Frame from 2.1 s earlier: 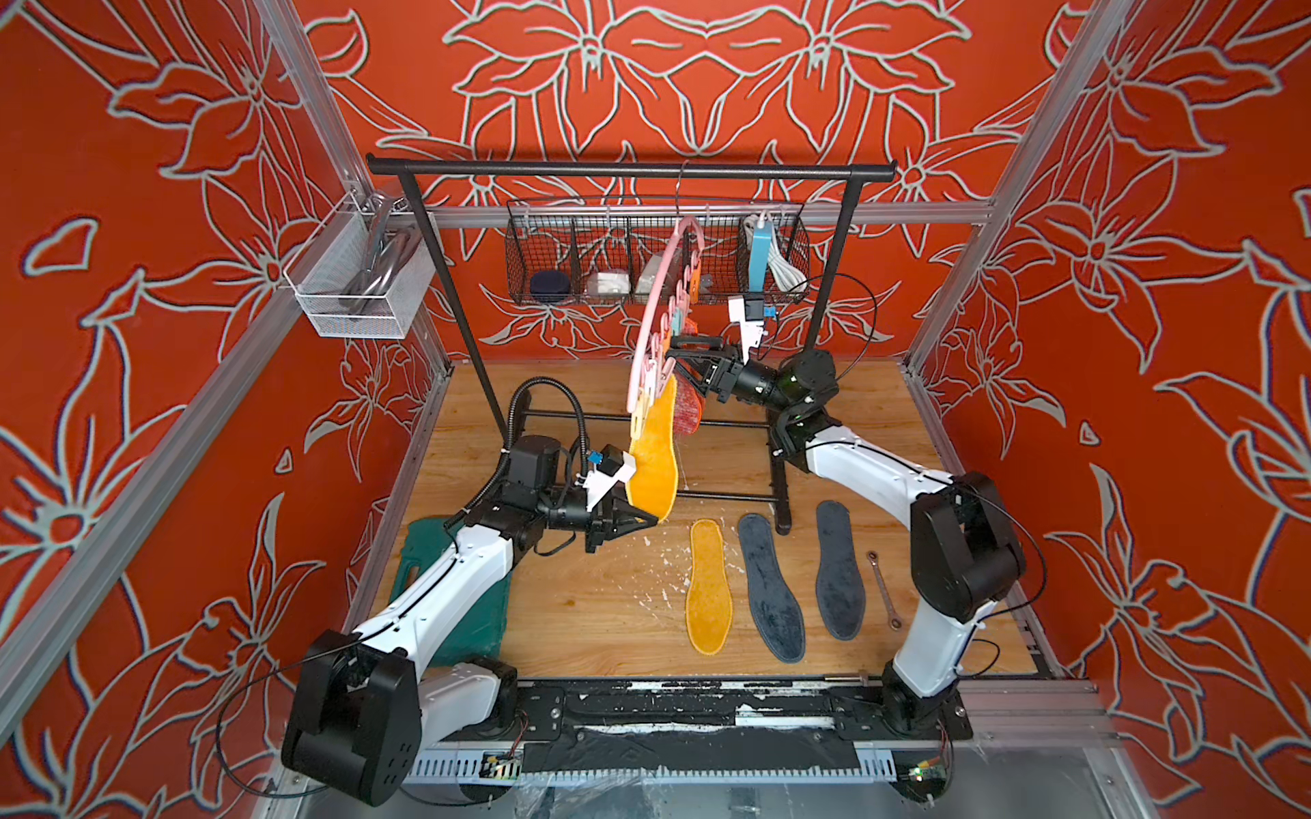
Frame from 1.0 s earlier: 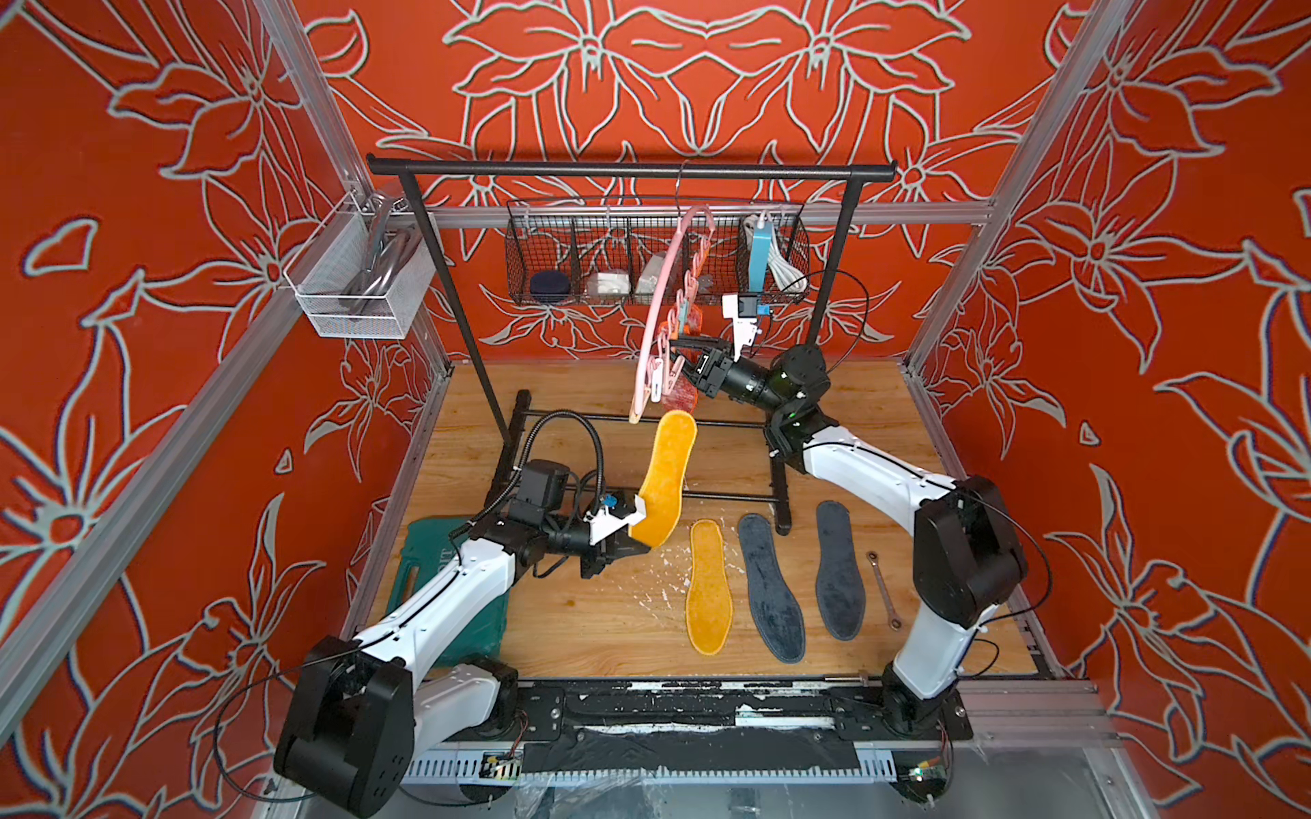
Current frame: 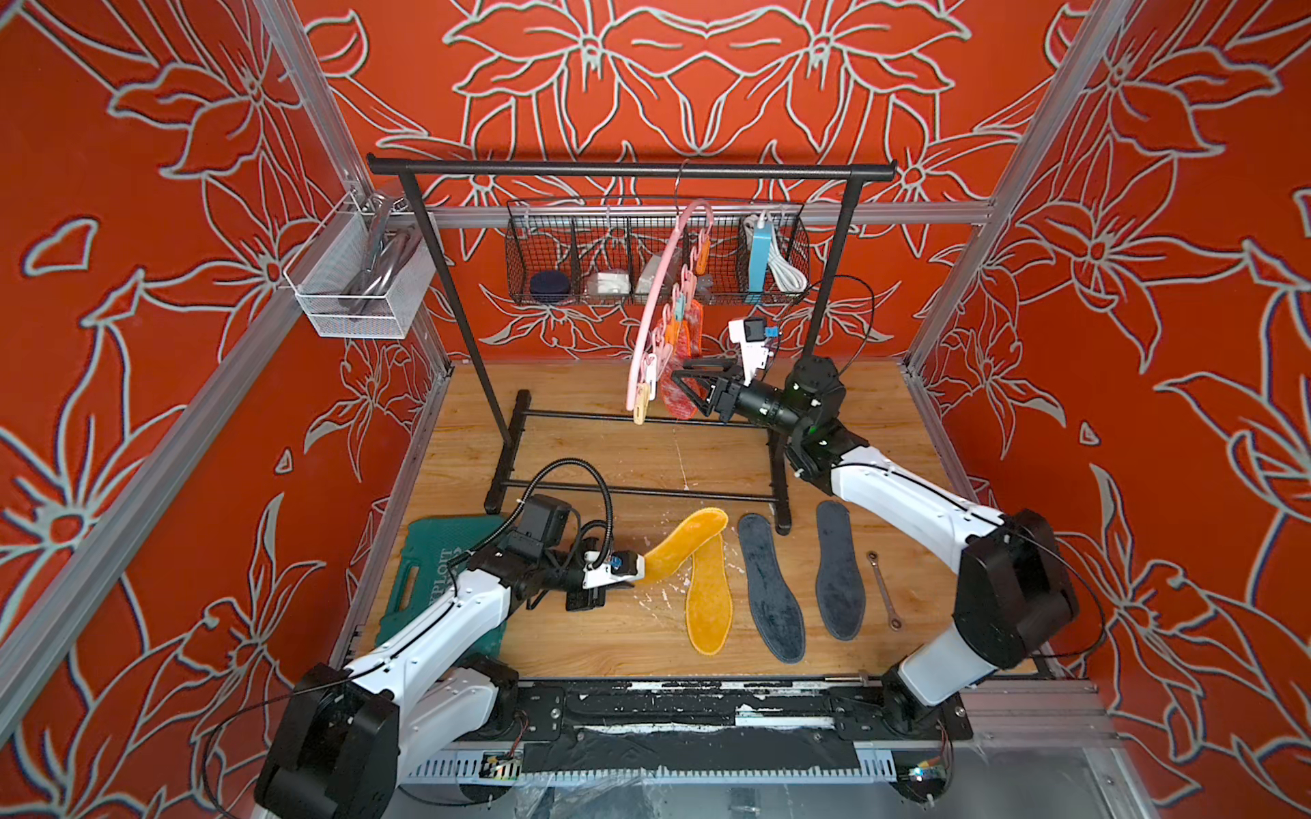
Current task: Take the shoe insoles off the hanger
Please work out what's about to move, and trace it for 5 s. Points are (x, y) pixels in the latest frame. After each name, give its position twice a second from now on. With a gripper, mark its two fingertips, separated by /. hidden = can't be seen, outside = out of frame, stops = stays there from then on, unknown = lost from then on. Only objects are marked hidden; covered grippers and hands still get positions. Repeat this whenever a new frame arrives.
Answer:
yellow insole: (680, 547) (684, 553) (680, 602) (680, 610) (680, 604) (682, 590) (670, 586) (680, 627) (664, 608) (665, 599) (666, 589)
robot's left gripper: (631, 579)/(631, 583) (629, 582)/(629, 586) (625, 600)/(624, 604) (625, 599)/(624, 603) (624, 598)/(624, 602) (625, 598)/(624, 602) (618, 552)/(621, 604) (575, 508)/(600, 550) (527, 482)/(573, 502) stops
robot's right gripper: (674, 372)/(686, 364) (716, 425)/(734, 401) (730, 567)/(731, 515) (726, 620)/(714, 564) (744, 624)/(737, 563) (708, 593)/(706, 580) (709, 573)/(709, 570) (709, 600)/(708, 597) (677, 557)/(676, 555) (666, 537)/(666, 535) (662, 545)/(662, 526)

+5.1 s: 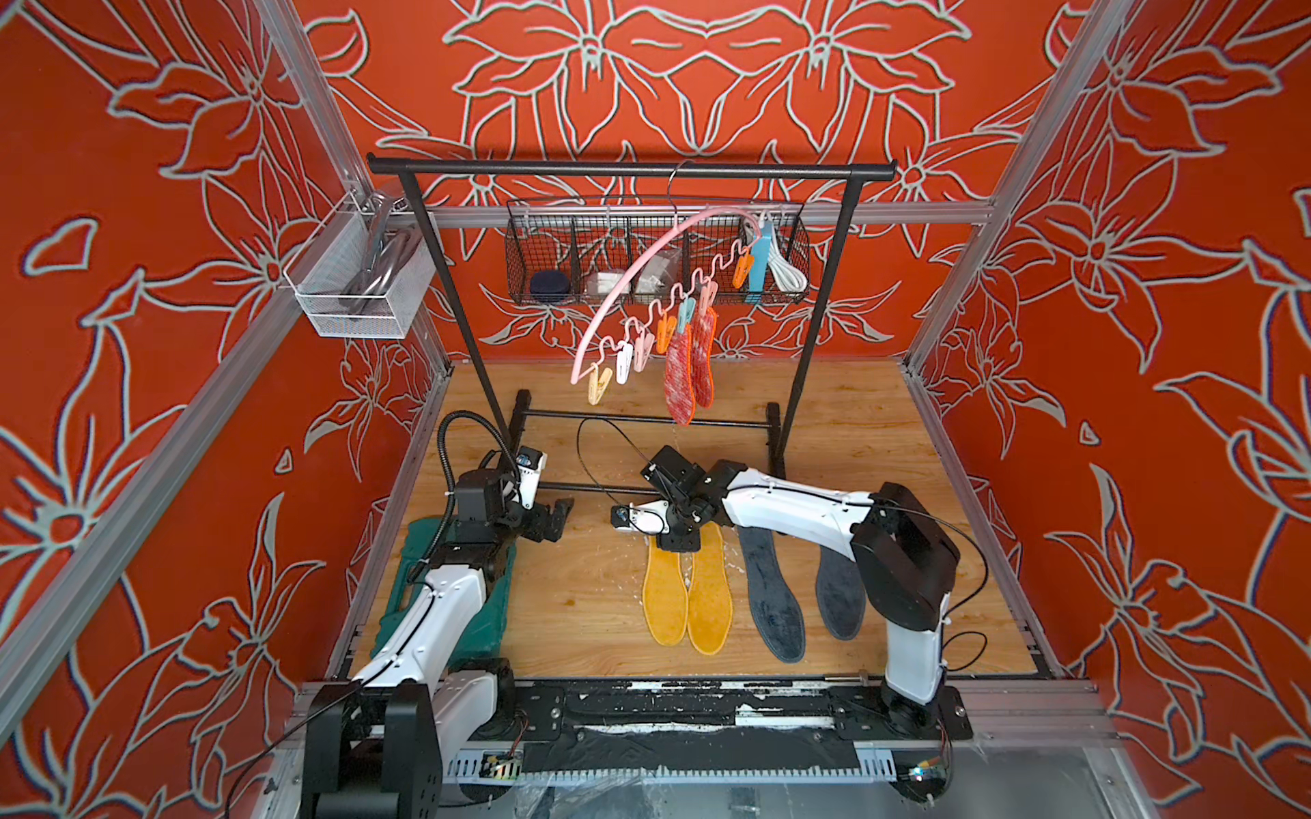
red patterned insole: (680, 377) (684, 378) (683, 378) (682, 377) (680, 377) (682, 377) (680, 377) (670, 384) (680, 393) (701, 403) (710, 414)
red patterned insole: (703, 358) (708, 360) (706, 359) (705, 358) (705, 358) (705, 358) (703, 356) (698, 358) (705, 364) (727, 363) (739, 365)
pink clip hanger: (662, 297) (663, 297) (663, 297) (662, 297) (664, 297) (664, 297) (664, 297) (661, 299) (664, 302) (681, 294) (689, 297)
robot's left gripper: (520, 484)/(568, 500) (524, 485)/(570, 503) (529, 487)/(574, 506) (532, 488)/(577, 509) (533, 488)/(577, 509) (534, 489)/(578, 510) (535, 491)/(578, 512) (536, 491)/(579, 513) (536, 491)/(579, 513) (549, 483)/(588, 517) (589, 464)/(616, 509)
robot's right gripper: (662, 544)/(661, 522) (657, 532)/(658, 525) (663, 554)/(671, 504) (661, 509)/(682, 454) (676, 446)/(714, 406) (669, 406)/(709, 375) (663, 398)/(686, 380) (664, 398)/(666, 397) (672, 408)/(674, 406) (696, 420)/(698, 419) (713, 427)/(714, 425)

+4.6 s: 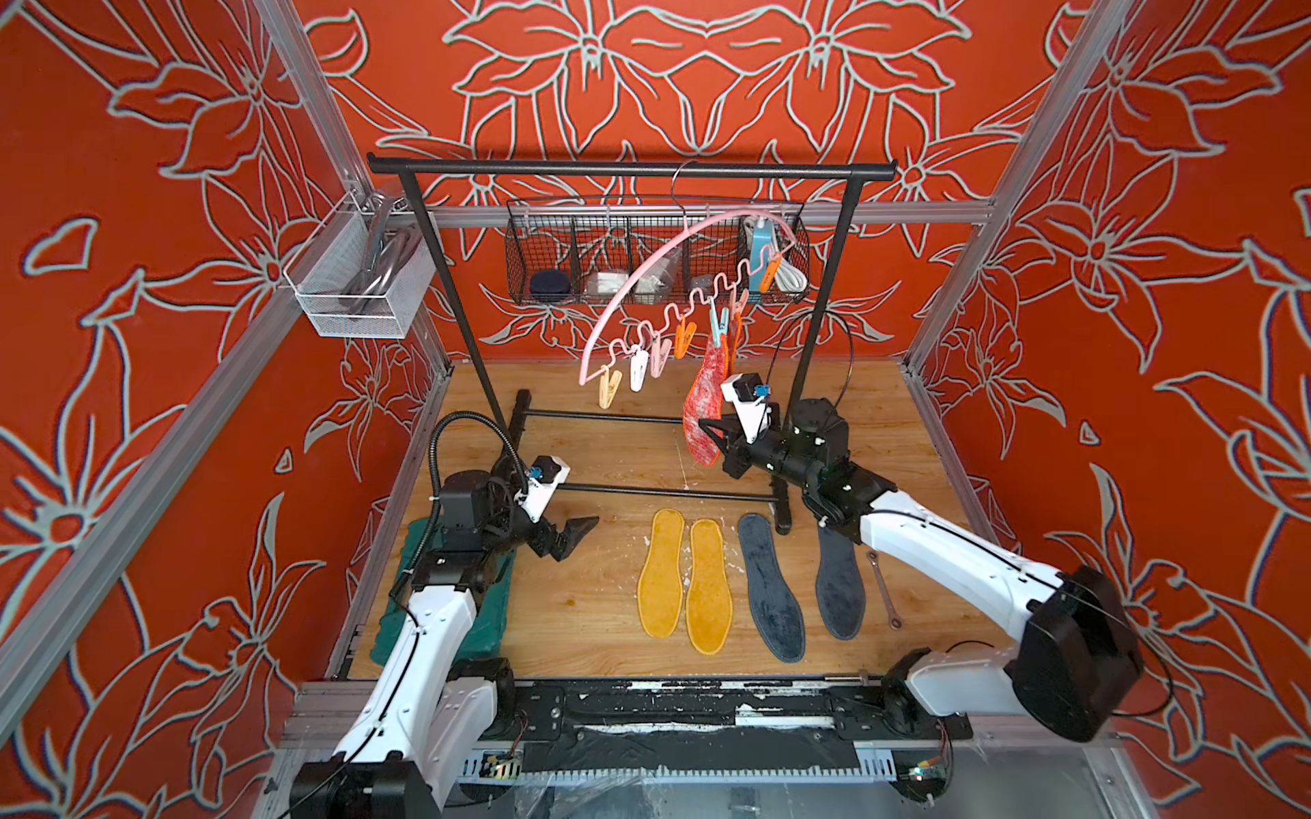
red patterned insole: (705, 405) (711, 416) (710, 427) (701, 435) (698, 437) (695, 440) (693, 443) (691, 454) (687, 479) (684, 504) (679, 525)
red patterned insole: (731, 362) (742, 366) (743, 375) (738, 386) (740, 388) (736, 389) (731, 390) (731, 390) (729, 394) (728, 398) (722, 383)
robot's left gripper: (556, 481)/(593, 517) (604, 470)/(626, 518) (646, 468)/(659, 512) (685, 475)/(693, 517) (695, 503)/(696, 508) (694, 511)/(695, 513) (692, 517)/(692, 520) (691, 521)/(691, 524) (689, 526)/(689, 529) (673, 556)/(673, 559) (639, 595)/(639, 599)
robot's right gripper: (700, 422)/(701, 420) (714, 429)/(716, 428) (703, 446)/(704, 445) (696, 454)/(697, 453) (693, 457)/(694, 455) (693, 457)/(708, 445) (692, 400)/(721, 386) (693, 358)/(719, 352) (694, 335)/(699, 334) stops

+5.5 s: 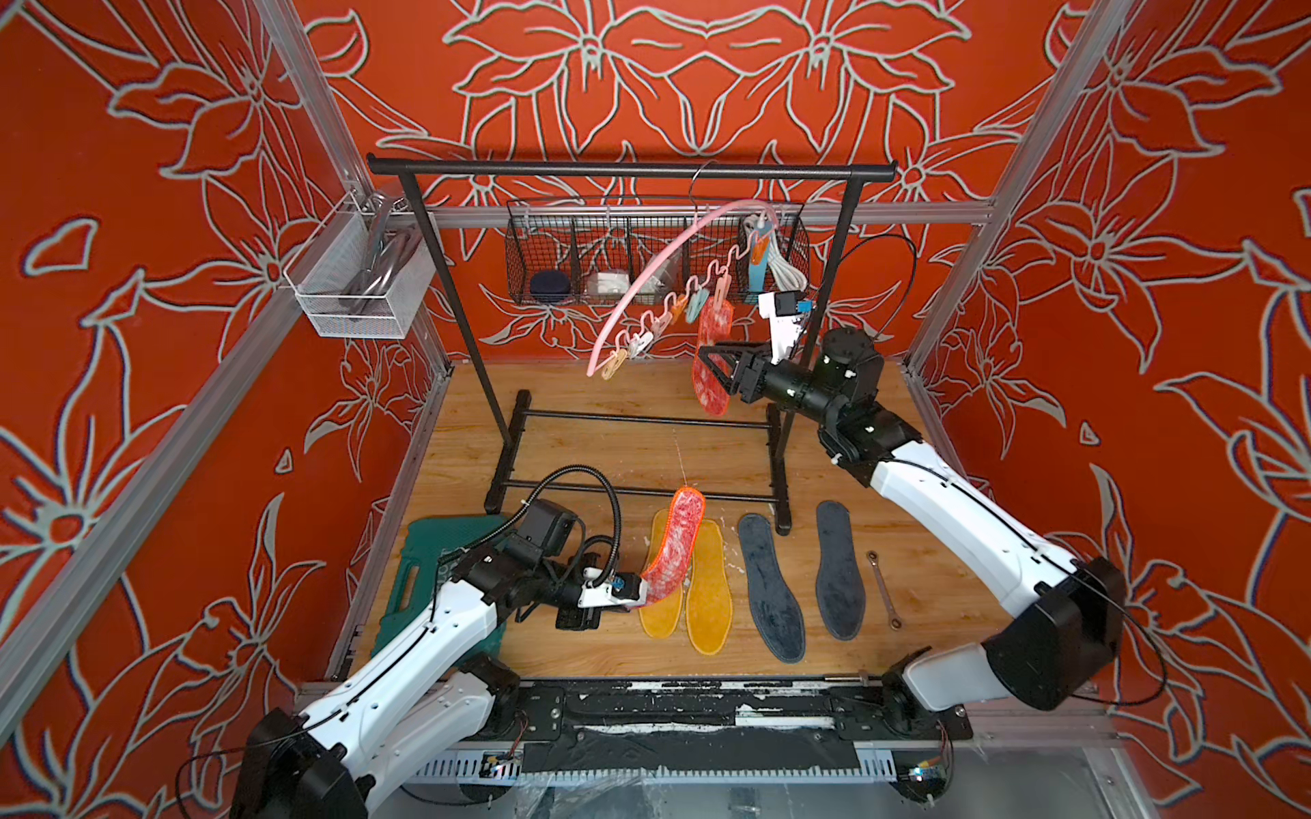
red patterned insole: (674, 545) (670, 559) (670, 585) (671, 600) (668, 600) (669, 598) (669, 590) (670, 583) (682, 591) (678, 587) (671, 579)
robot's left gripper: (628, 603)/(627, 607) (618, 612)/(618, 616) (603, 626)/(603, 630) (603, 629)/(602, 633) (606, 632)/(605, 636) (607, 616)/(605, 631) (616, 603)/(613, 637) (632, 614)/(631, 621) (627, 625)/(626, 630) (627, 624)/(626, 628) (628, 584)/(624, 643)
robot's right gripper: (700, 351)/(715, 347) (722, 421)/(738, 403) (722, 551)/(726, 501) (692, 610)/(682, 559) (683, 618)/(676, 594) (686, 613)/(678, 589) (696, 593)/(691, 566) (686, 578)/(683, 552) (706, 600)/(695, 559) (692, 584)/(690, 577) (696, 572)/(696, 570)

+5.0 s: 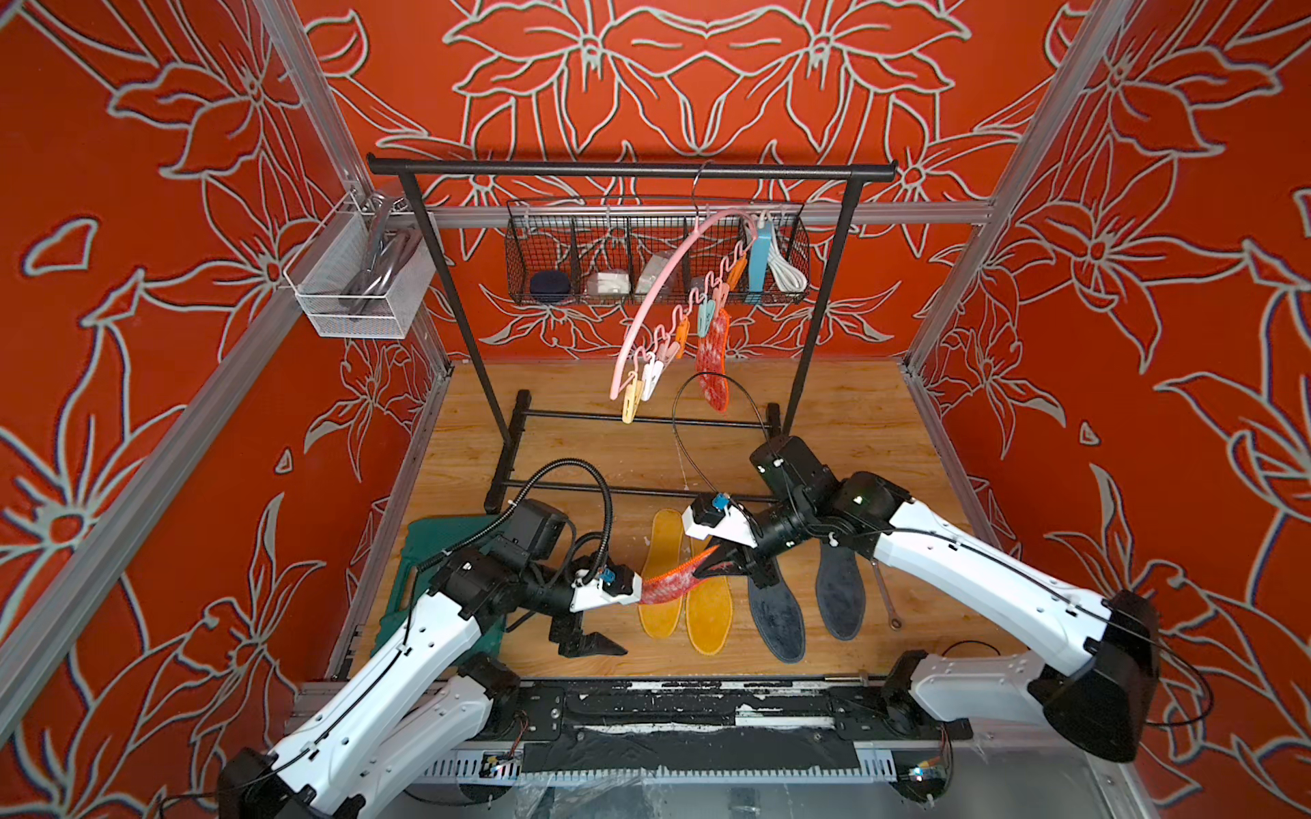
red patterned insole: (672, 579) (660, 588) (647, 602) (633, 601) (617, 588) (613, 578) stops
red patterned insole: (713, 358) (703, 352) (700, 355) (703, 358) (713, 360) (711, 351) (703, 353) (679, 345) (677, 347) (664, 350) (661, 354)
pink clip hanger: (678, 301) (676, 298) (676, 296) (677, 294) (680, 293) (684, 299) (695, 303) (700, 305) (712, 306) (714, 301) (716, 296)
robot's left gripper: (629, 587)/(624, 646) (594, 520)/(613, 566) (520, 487)/(565, 502) (491, 488)/(541, 495) (492, 484)/(542, 492) (494, 485)/(544, 494) stops
robot's right gripper: (695, 573)/(695, 571) (700, 564)/(700, 562) (679, 582)/(678, 580) (643, 573)/(642, 571) (627, 548)/(627, 546) (628, 542)/(628, 521) (636, 545)/(639, 496) (642, 539)/(654, 486) (673, 556)/(689, 500) (680, 555)/(701, 499) (715, 499)/(756, 466)

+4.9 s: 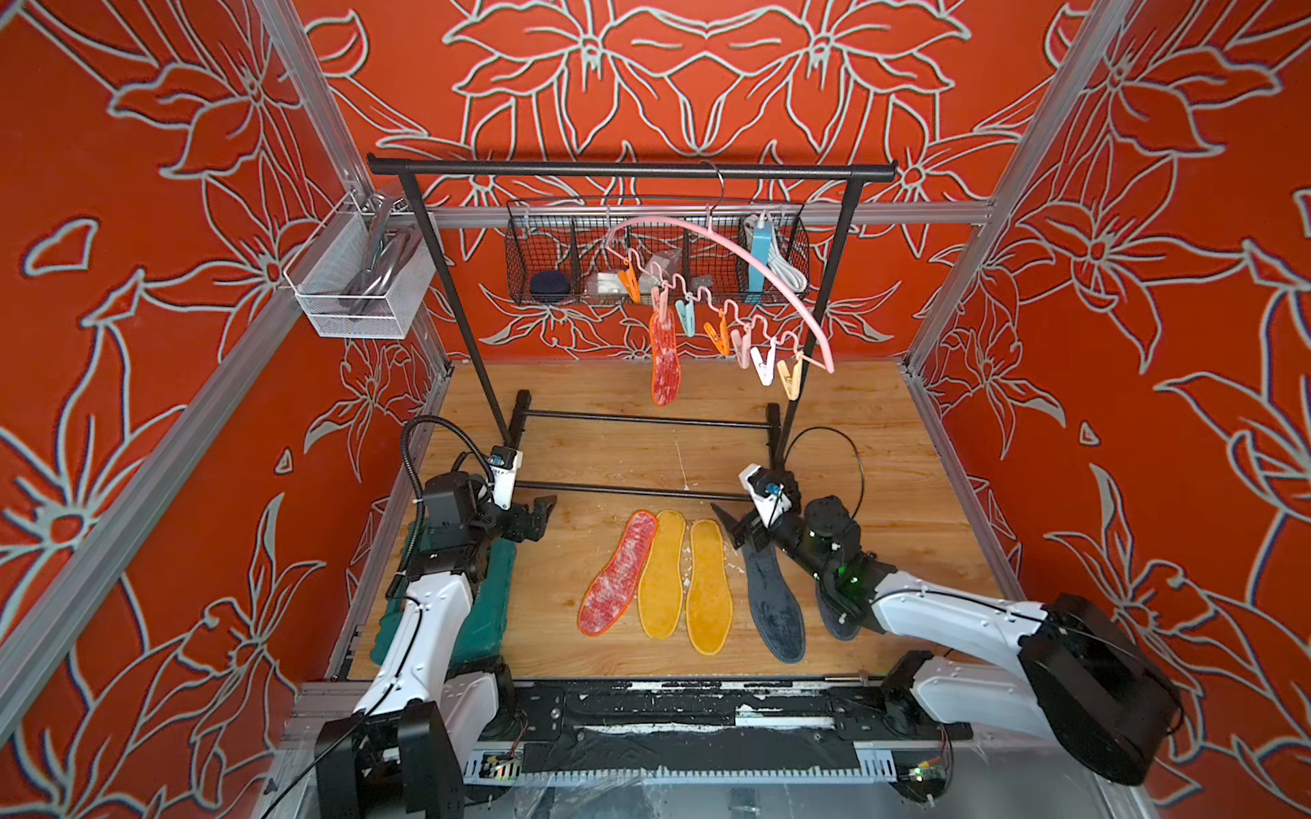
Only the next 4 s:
red patterned insole: (664, 354) (657, 352) (672, 348) (666, 346) (684, 346) (684, 348) (679, 361) (685, 379) (694, 398)
pink clip hanger: (717, 297) (713, 296) (717, 299) (708, 304) (707, 307) (698, 309) stops
robot's left gripper: (502, 483)/(551, 498) (503, 484)/(552, 499) (505, 485)/(553, 501) (507, 486)/(555, 502) (508, 486)/(555, 503) (511, 487)/(557, 505) (513, 487)/(559, 507) (554, 454)/(590, 492) (609, 453)/(631, 495)
robot's right gripper: (712, 505)/(751, 470) (750, 439)/(787, 426) (725, 407)/(754, 388) (694, 387)/(719, 361) (676, 378)/(700, 346) (671, 372)/(691, 343) (678, 380)/(679, 378) (687, 386)/(688, 384) (694, 411)/(695, 409)

